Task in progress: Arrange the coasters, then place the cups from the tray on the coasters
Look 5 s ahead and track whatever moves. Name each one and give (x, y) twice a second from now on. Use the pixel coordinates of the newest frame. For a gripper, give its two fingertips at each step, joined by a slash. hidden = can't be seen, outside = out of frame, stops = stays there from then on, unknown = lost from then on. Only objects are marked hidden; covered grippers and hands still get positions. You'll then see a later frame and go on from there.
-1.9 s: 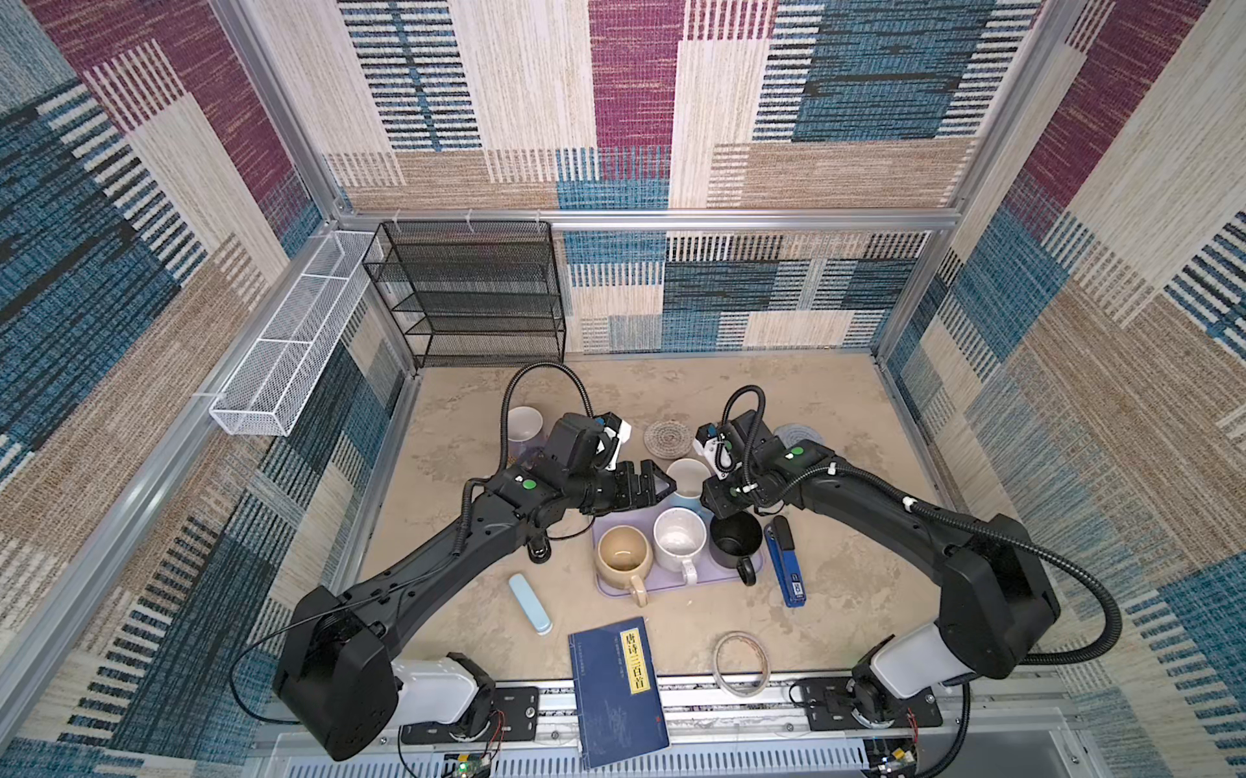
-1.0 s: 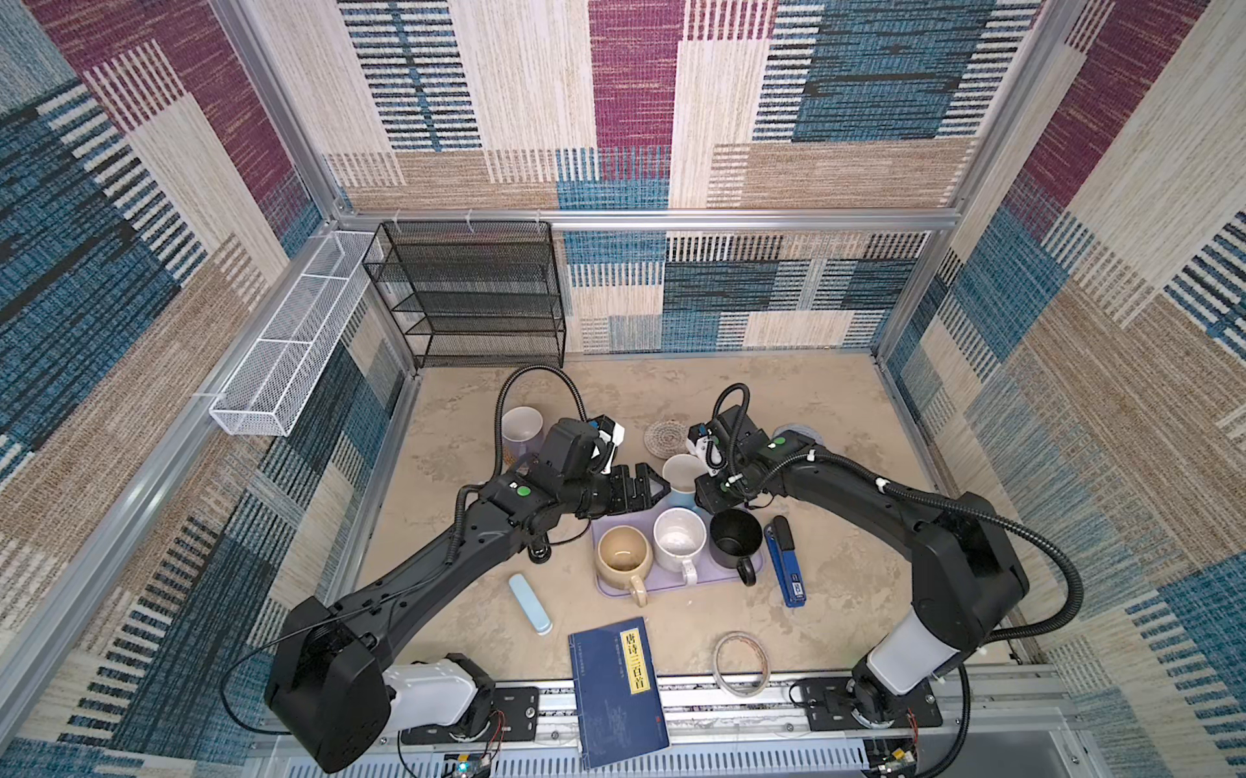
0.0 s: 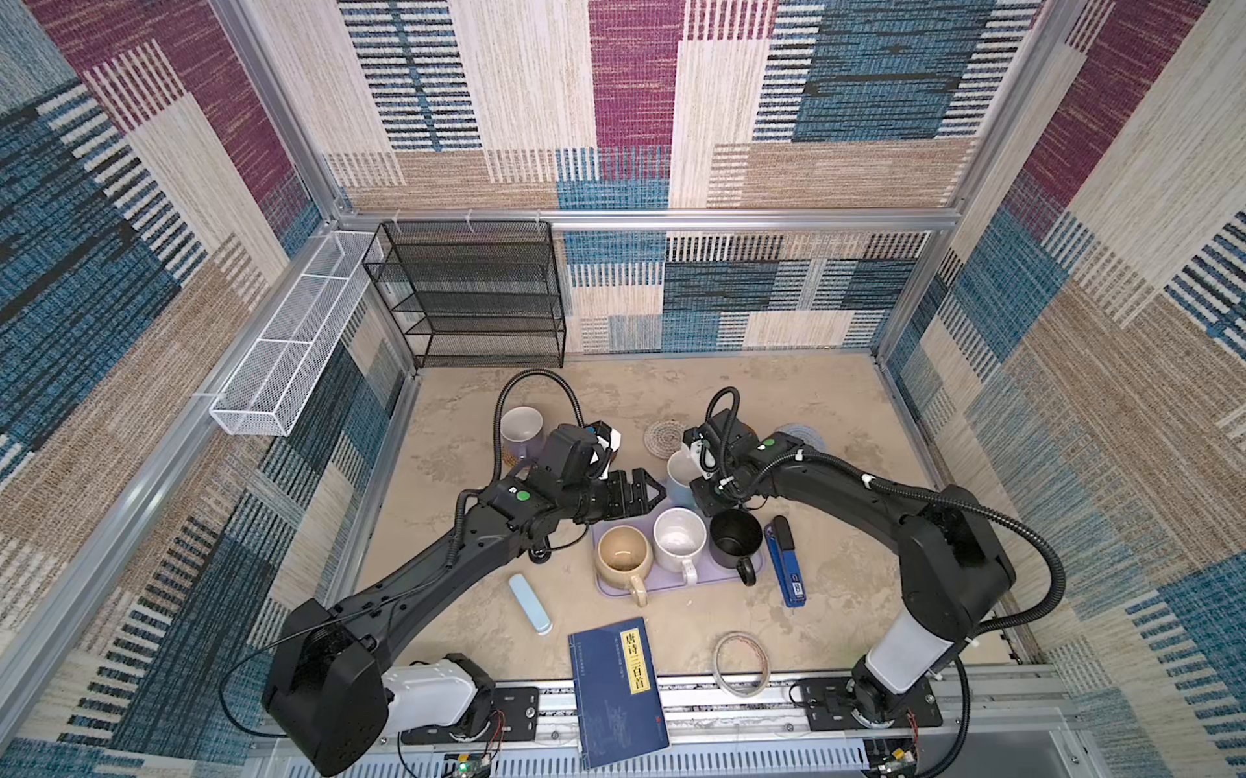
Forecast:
light blue mug: (685, 475) (689, 467) (675, 444) (644, 416) (617, 403) (600, 412) (594, 422) (591, 425) stops
robot's left gripper: (625, 502)/(665, 493) (622, 499)/(663, 492) (606, 488)/(649, 478) (561, 469)/(601, 449) (543, 449)/(583, 428) (542, 449)/(581, 426) (545, 452)/(582, 428) (545, 457)/(582, 433) stops
robot's right gripper: (698, 503)/(706, 499) (699, 492)/(706, 490) (686, 467)/(693, 465) (649, 434)/(656, 432) (618, 421)/(625, 420) (603, 429)/(610, 428) (599, 439)/(606, 437) (593, 441)/(600, 439) stops

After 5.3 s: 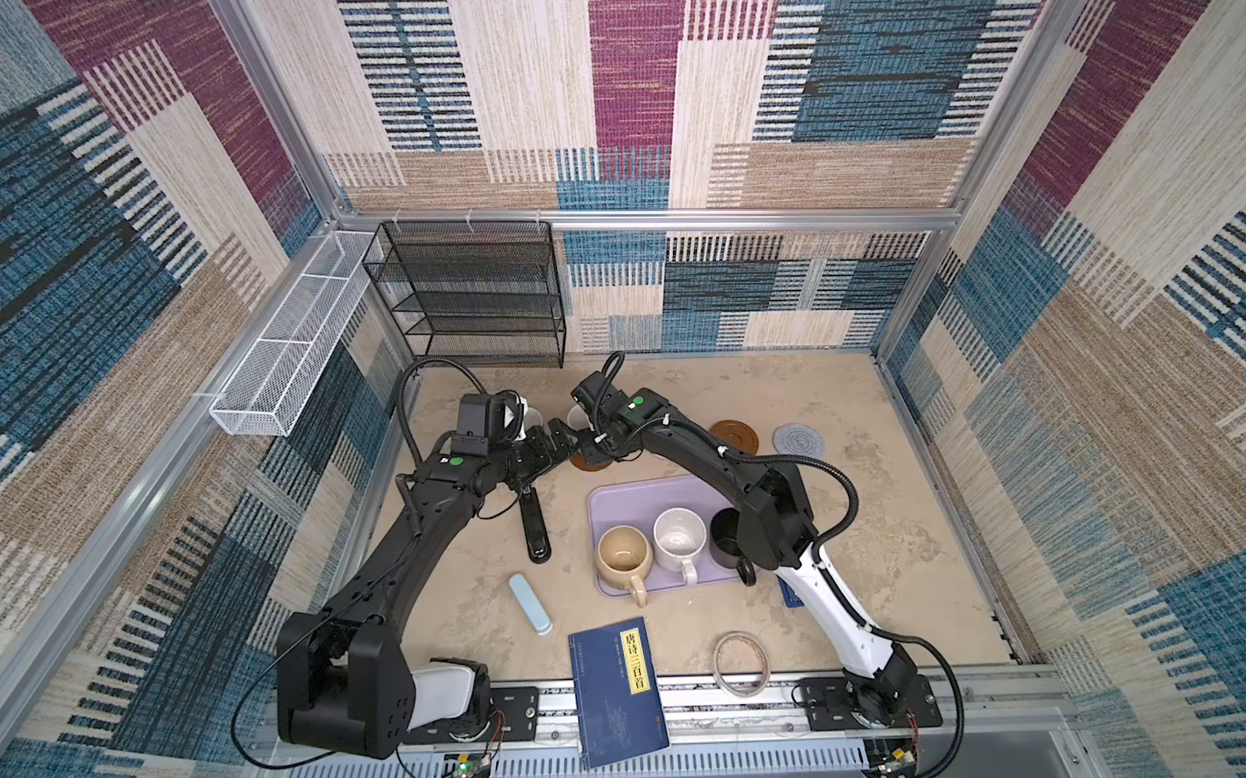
robot's left gripper: (547, 464)/(583, 439) (547, 466)/(582, 441) (544, 461)/(580, 436) (547, 467)/(583, 444) (577, 513)/(622, 498) (591, 560)/(646, 557) (598, 589)/(656, 590) (606, 594)/(655, 596) (607, 591)/(635, 590) (612, 587)/(630, 587) (607, 585)/(622, 586)
robot's right gripper: (587, 454)/(602, 450) (581, 454)/(596, 450) (576, 443)/(606, 436) (598, 436)/(647, 425) (647, 465)/(695, 447) (666, 513)/(707, 489) (686, 525)/(729, 507) (690, 526)/(734, 510) stops

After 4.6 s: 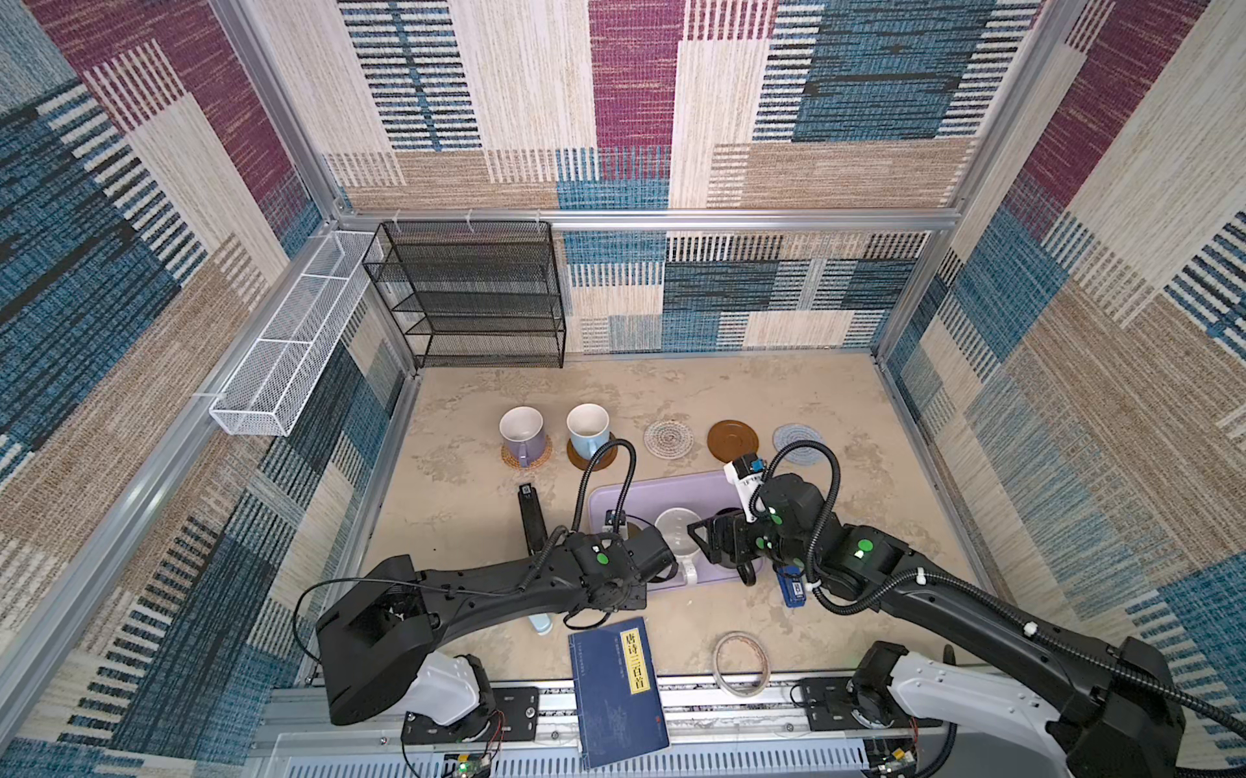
robot's left gripper: (612, 588)/(628, 588) (608, 583)/(623, 584) (607, 579)/(623, 581) (610, 574)/(620, 575) (607, 562)/(617, 563) (608, 533)/(618, 533) (624, 499)/(634, 499) (644, 474)/(654, 474) (662, 455)/(670, 455) stops
robot's right gripper: (689, 530)/(731, 518) (690, 529)/(732, 519) (693, 531)/(735, 520) (695, 530)/(737, 520) (690, 527)/(730, 515) (680, 501)/(715, 486) (704, 463)/(738, 452) (721, 444)/(758, 441) (730, 430)/(765, 432) (721, 429)/(753, 429) (720, 432)/(753, 432)

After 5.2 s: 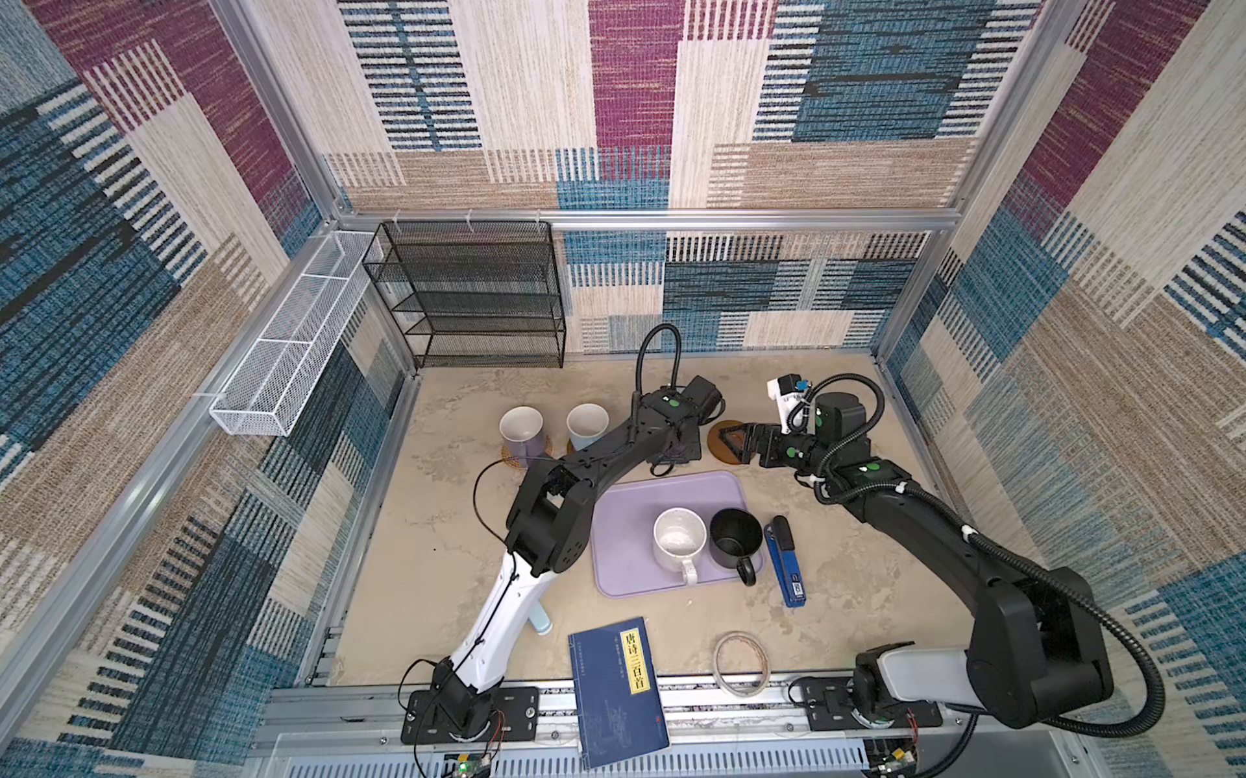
robot's left gripper: (668, 454)/(676, 453) (668, 455)/(678, 454) (663, 456)/(686, 453) (671, 461)/(693, 457) (669, 454)/(694, 450) (641, 438)/(691, 427) (617, 485)/(665, 476) (619, 516)/(663, 507) (613, 515)/(659, 505) (614, 525)/(659, 513) (613, 531)/(657, 518)
robot's right gripper: (720, 433)/(753, 433) (720, 434)/(752, 434) (720, 434)/(753, 434) (720, 434)/(754, 434) (723, 434)/(757, 434) (707, 451)/(745, 446) (696, 509)/(737, 500) (687, 542)/(719, 534) (683, 574)/(705, 570) (679, 575)/(697, 572) (676, 574)/(691, 572)

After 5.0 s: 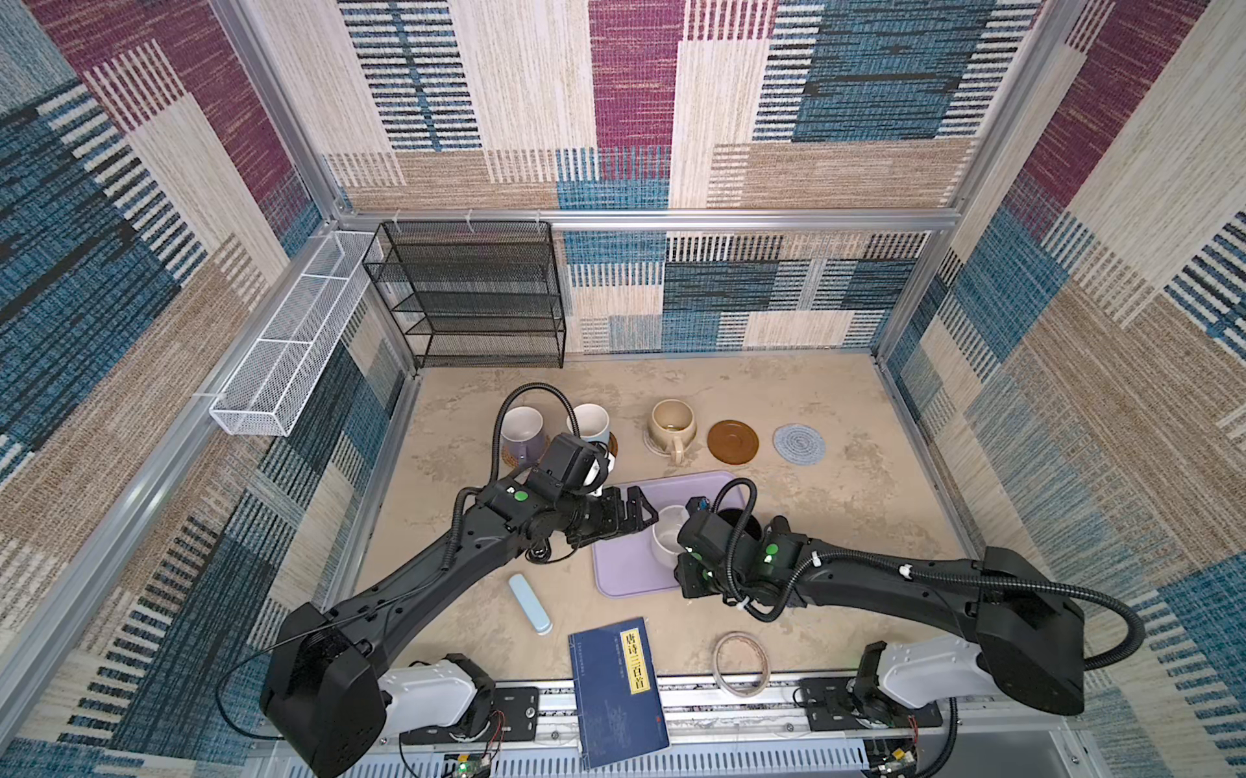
white mug: (677, 535) (677, 533) (679, 529) (670, 526) (658, 523) (652, 522) (651, 524) (650, 523) (649, 517) (647, 509) (661, 460)
robot's left gripper: (613, 531)/(657, 518) (611, 532)/(655, 519) (609, 532)/(653, 519) (607, 532)/(652, 519) (598, 531)/(643, 517) (600, 532)/(641, 513) (593, 537)/(633, 516) (588, 537)/(627, 516) (586, 537)/(625, 515) (585, 534)/(624, 513) (602, 503)/(637, 482)
robot's right gripper: (676, 574)/(691, 572) (679, 572)/(695, 570) (679, 568)/(692, 566) (675, 564)/(685, 562) (666, 560)/(676, 558) (660, 551)/(670, 548) (659, 563)/(672, 557) (654, 559)/(668, 552) (654, 554)/(664, 550) (656, 542)/(665, 537) (665, 497)/(674, 493)

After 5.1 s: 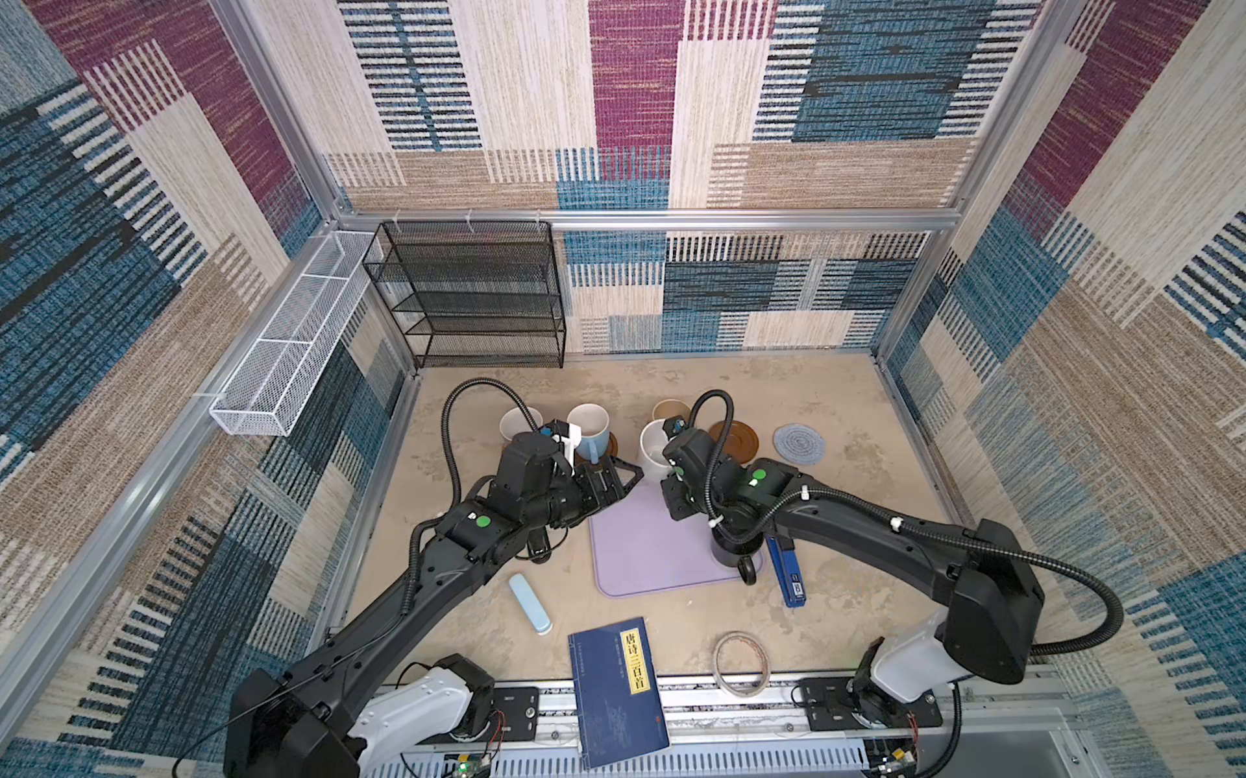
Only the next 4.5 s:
white mug: (664, 449) (709, 401) (734, 393) (742, 405) (741, 412) (739, 418) stops
robot's left gripper: (606, 494)/(641, 472) (632, 454)/(667, 431) (667, 425)/(703, 402) (682, 423)/(718, 401) stops
robot's right gripper: (669, 486)/(679, 482) (713, 436)/(723, 434) (743, 418)/(753, 417) (744, 436)/(753, 435) (741, 436)/(750, 435) (742, 443)/(751, 442) stops

